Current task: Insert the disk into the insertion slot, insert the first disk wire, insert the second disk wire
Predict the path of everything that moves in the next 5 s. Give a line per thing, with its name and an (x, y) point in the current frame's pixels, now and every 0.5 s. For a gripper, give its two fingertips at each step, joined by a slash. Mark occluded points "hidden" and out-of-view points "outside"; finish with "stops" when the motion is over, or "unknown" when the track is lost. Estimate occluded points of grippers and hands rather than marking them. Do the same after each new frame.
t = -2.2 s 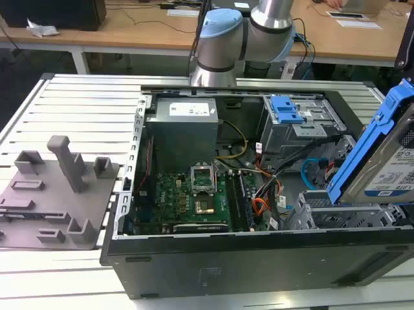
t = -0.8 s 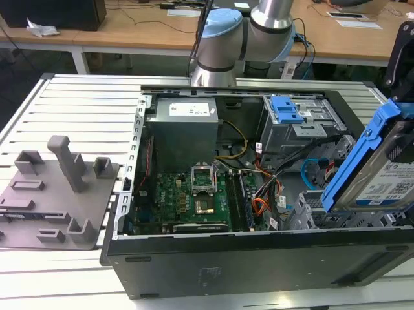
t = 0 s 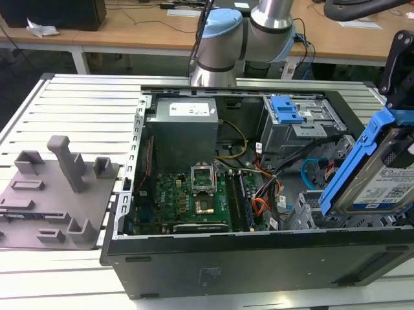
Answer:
hard disk in blue caddy: (391, 167) (389, 168) (386, 166) (382, 157) (378, 151) (377, 153) (376, 155) (374, 157) (373, 160) (372, 161) (371, 163)
gripper: (381, 141)/(395, 159) (378, 144)/(392, 162) (374, 138)/(387, 156) (368, 129)/(380, 146) (365, 126)/(377, 142) (363, 128)/(375, 144) (361, 131)/(373, 147) (360, 133)/(371, 149) (360, 135)/(371, 151) (359, 137)/(370, 153) (358, 138)/(369, 154)

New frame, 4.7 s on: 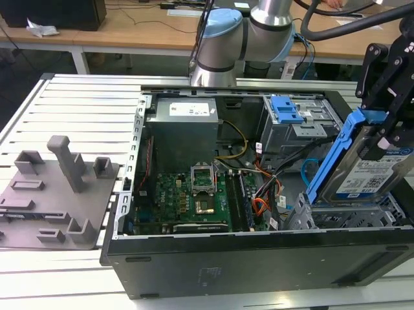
hard disk in blue caddy: (372, 161) (370, 164) (368, 167) (367, 168) (365, 171) (361, 176) (356, 181) (355, 183) (351, 188) (341, 201) (328, 220)
gripper: (359, 137)/(369, 153) (357, 140)/(367, 155) (355, 143)/(365, 159) (354, 144)/(365, 159) (352, 147)/(362, 163) (348, 153)/(357, 169) (344, 159)/(353, 175) (344, 160)/(352, 175) (343, 160)/(352, 176) (342, 158)/(354, 177) (345, 163)/(350, 173)

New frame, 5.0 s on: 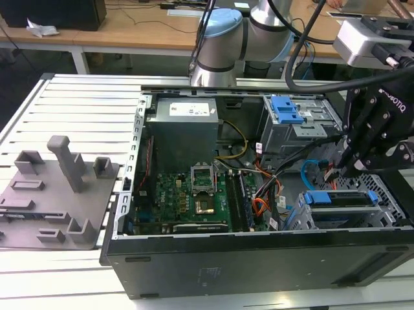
gripper: (345, 163)/(350, 173) (347, 168)/(348, 168) (347, 168)/(348, 168) (351, 166)/(352, 167) (356, 165)/(356, 165) (357, 167)/(357, 167) (354, 172)/(355, 172) (353, 175)/(353, 176) (353, 180)/(353, 180) stops

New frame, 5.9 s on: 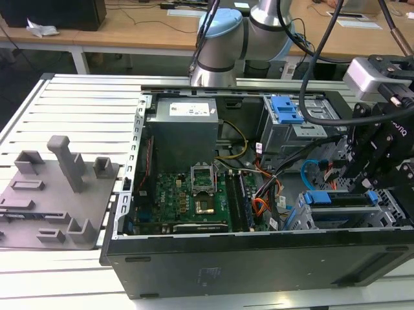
gripper: (350, 174)/(357, 186) (351, 173)/(360, 187) (361, 173)/(370, 187) (365, 169)/(374, 183) (364, 168)/(373, 182) (359, 160)/(368, 174) (353, 151)/(361, 163) (350, 146)/(358, 158) (348, 142)/(355, 154) (344, 143)/(351, 154) (338, 145)/(345, 157)

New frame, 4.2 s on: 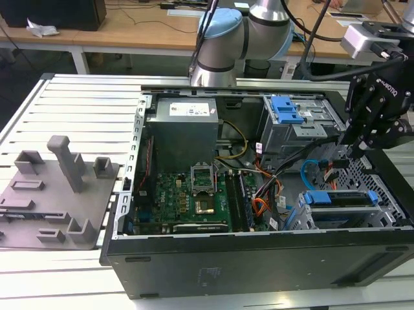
gripper: (347, 141)/(355, 153) (341, 144)/(348, 155) (337, 146)/(344, 158) (335, 150)/(342, 162) (333, 154)/(339, 165) (332, 154)/(339, 166) (334, 152)/(341, 163) (335, 154)/(339, 161) (336, 156)/(338, 159) (338, 158)/(339, 161) (341, 165)/(343, 168)

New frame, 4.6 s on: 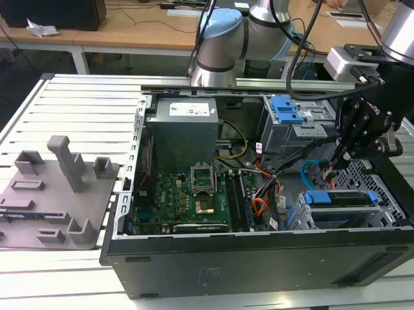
multicoloured power wire with black connector: (332, 170) (335, 173) (337, 176) (337, 177) (337, 179) (338, 180) (339, 182) (340, 183) stops
gripper: (339, 160)/(340, 162) (342, 166)/(344, 169) (345, 170)/(346, 173) (346, 172)/(348, 176) (345, 173)/(347, 177) (346, 177)/(348, 180) (349, 181)/(351, 184) (352, 183)/(354, 186) stops

